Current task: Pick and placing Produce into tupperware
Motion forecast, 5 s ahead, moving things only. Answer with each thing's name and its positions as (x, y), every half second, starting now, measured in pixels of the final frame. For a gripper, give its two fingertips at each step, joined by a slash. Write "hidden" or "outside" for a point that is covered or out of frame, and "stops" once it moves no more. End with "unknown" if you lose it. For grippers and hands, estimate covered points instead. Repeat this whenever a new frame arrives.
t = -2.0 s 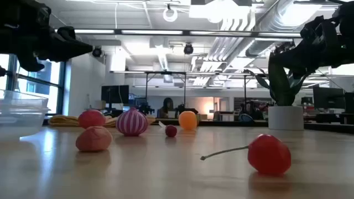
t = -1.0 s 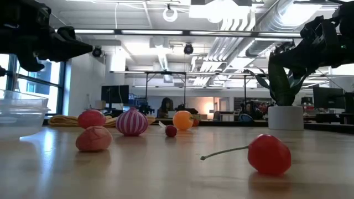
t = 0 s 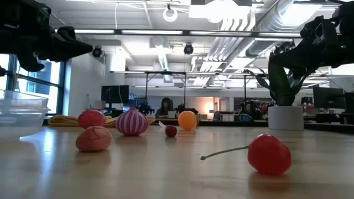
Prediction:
clear plastic tupperware: (21, 114) (21, 114) (21, 114) (21, 114) (21, 114) (21, 114) (21, 114) (21, 114) (21, 114) (23, 114) (32, 114)
robot's left gripper: (93, 43)/(93, 43) (94, 31)/(94, 31) (92, 15)/(92, 15) (93, 15)/(93, 15) (94, 25)/(94, 25) (92, 18)/(92, 18) outside (64, 25)/(64, 25) (17, 76)/(17, 76) (32, 117)/(32, 117) (75, 108)/(75, 108)
robot's right gripper: (270, 62)/(270, 62) (270, 62)/(270, 62) (270, 61)/(269, 61) (269, 54)/(269, 54) (268, 59)/(268, 59) (269, 39)/(269, 39) (272, 7)/(272, 7) (260, 37)/(260, 37) (257, 45)/(257, 45) (256, 48)/(256, 48) (256, 49)/(256, 49)

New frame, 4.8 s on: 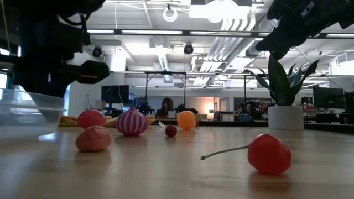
clear plastic tupperware: (28, 114) (39, 115) (49, 116) (83, 117) (112, 118) (117, 118) (118, 118) (123, 118) (129, 118) (143, 119) (145, 119)
robot's left gripper: (58, 113)/(58, 113) (96, 100)/(96, 100) (109, 101)/(109, 101) (137, 117)/(136, 117) (175, 95)/(175, 95) (139, 101)/(139, 101) (145, 99)/(145, 99) (157, 85)/(157, 85) (154, 103)/(154, 103) (189, 94)/(189, 94) (199, 89)/(199, 89)

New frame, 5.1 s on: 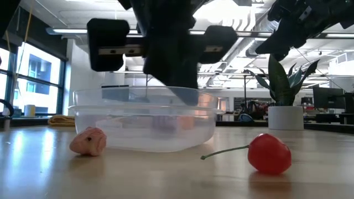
robot's left gripper: (195, 90)/(195, 90) (167, 71)/(167, 71) (148, 46)/(148, 46) (131, 57)/(131, 57) (129, 67)/(129, 67) (120, 73)/(120, 73) (122, 64)/(122, 64) (132, 58)/(132, 58) (129, 30)/(129, 30) (130, 24)/(130, 24) (130, 42)/(130, 42)
robot's right gripper: (256, 53)/(256, 53) (258, 35)/(258, 35) (276, 35)/(276, 35) (277, 40)/(277, 40) stops

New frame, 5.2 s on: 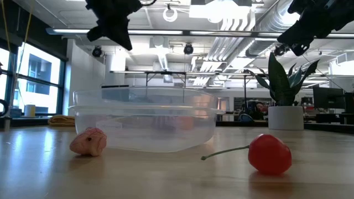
robot's left gripper: (131, 46)/(131, 46) (88, 64)/(88, 64) (92, 75)/(92, 75) (90, 80)/(105, 78) (83, 96)/(111, 92) (79, 108)/(110, 109) (79, 115)/(110, 115) (79, 115)/(110, 116) (83, 120)/(104, 121) (85, 122)/(103, 123) (86, 122)/(102, 123)

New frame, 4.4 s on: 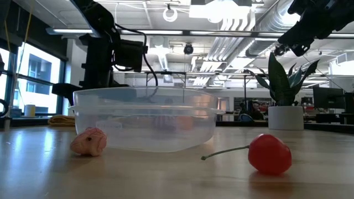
red oval toy produce: (92, 119) (92, 119) (92, 119) (92, 119) (92, 119) (97, 111) (110, 57) (113, 41) (122, 64) (130, 88) (135, 104)
robot's left gripper: (86, 122)/(102, 123) (85, 122)/(102, 123) (85, 122)/(103, 123) (86, 122)/(103, 123) (86, 122)/(103, 123) (92, 113)/(109, 112) (107, 59)/(123, 53) (114, 50)/(130, 41) (134, 74)/(150, 65) (130, 100)/(145, 95) (134, 109)/(150, 104)

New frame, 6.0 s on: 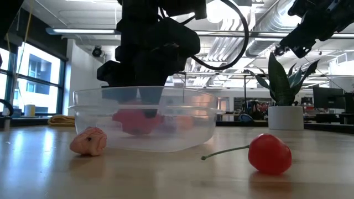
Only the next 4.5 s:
robot's left gripper: (133, 109)/(152, 103) (170, 46)/(189, 37) (190, 68)/(205, 60) (185, 91)/(205, 84) (180, 97)/(203, 92) (175, 109)/(197, 106) (177, 116)/(199, 113) (178, 116)/(200, 113) (178, 121)/(200, 119) (181, 120)/(194, 119)

